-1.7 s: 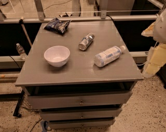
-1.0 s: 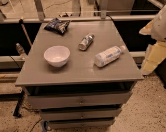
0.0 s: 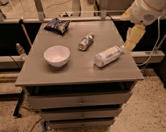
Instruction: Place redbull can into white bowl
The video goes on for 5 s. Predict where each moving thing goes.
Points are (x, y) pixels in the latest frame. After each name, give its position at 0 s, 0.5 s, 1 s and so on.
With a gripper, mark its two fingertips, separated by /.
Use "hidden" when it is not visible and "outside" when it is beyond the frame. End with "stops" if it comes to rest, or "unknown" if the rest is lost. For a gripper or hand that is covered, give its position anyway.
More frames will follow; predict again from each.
robot gripper: (120, 19)/(126, 52) (114, 15)/(118, 47) (108, 13)/(114, 44) (101, 13)/(110, 42) (96, 17)/(105, 44) (91, 21)/(101, 46) (89, 22)/(99, 47) (86, 23)/(95, 47) (83, 24)/(93, 48) (81, 27)/(92, 49) (80, 29)/(90, 51)

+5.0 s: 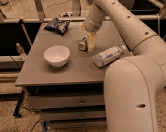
silver Red Bull can: (87, 42) (87, 42) (87, 42) (88, 41) (88, 39) (87, 34) (86, 30) (78, 28) (67, 26) (62, 32) (59, 38)
robot gripper: (80, 29)/(90, 51) (80, 33)/(89, 50) (81, 36)/(87, 49) (81, 38)/(86, 48) (80, 36)/(85, 47) (79, 31)/(83, 42) (78, 26)/(82, 37) (70, 25)/(75, 36) (58, 24)/(65, 35) (52, 31)/(60, 42) (49, 37)/(58, 48)

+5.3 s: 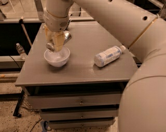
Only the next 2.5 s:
robot gripper: (49, 41)/(57, 52) (48, 41)/(56, 52) (46, 40)/(54, 51) (39, 33)/(61, 55) (40, 29)/(66, 56) (44, 28)/(68, 55)

